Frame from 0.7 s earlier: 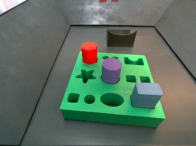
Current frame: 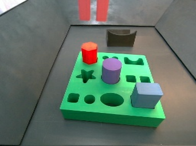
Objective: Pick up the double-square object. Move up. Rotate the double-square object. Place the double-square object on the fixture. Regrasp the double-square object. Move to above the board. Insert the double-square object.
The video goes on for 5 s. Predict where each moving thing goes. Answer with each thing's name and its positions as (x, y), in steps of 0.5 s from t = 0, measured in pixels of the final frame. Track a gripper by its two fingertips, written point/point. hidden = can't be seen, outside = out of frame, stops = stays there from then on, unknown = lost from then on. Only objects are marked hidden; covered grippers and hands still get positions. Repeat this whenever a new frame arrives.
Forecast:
red double-square block: (93, 8) (101, 9) (109, 10) (123, 13) (136, 19) (143, 31) (149, 37) (155, 43) (157, 46) (153, 49) (151, 50)
gripper: outside outside outside outside outside (156, 24)/(139, 23) (167, 32)/(148, 31) (168, 34)/(150, 33) (170, 37)/(152, 36) (165, 41)/(148, 39) (161, 43)/(145, 41)

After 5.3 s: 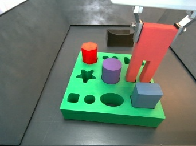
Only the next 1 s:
red double-square block: (150, 51) (147, 58) (145, 64)
gripper: (161, 43)/(144, 42) (161, 50)/(145, 49) (155, 59)/(140, 57)

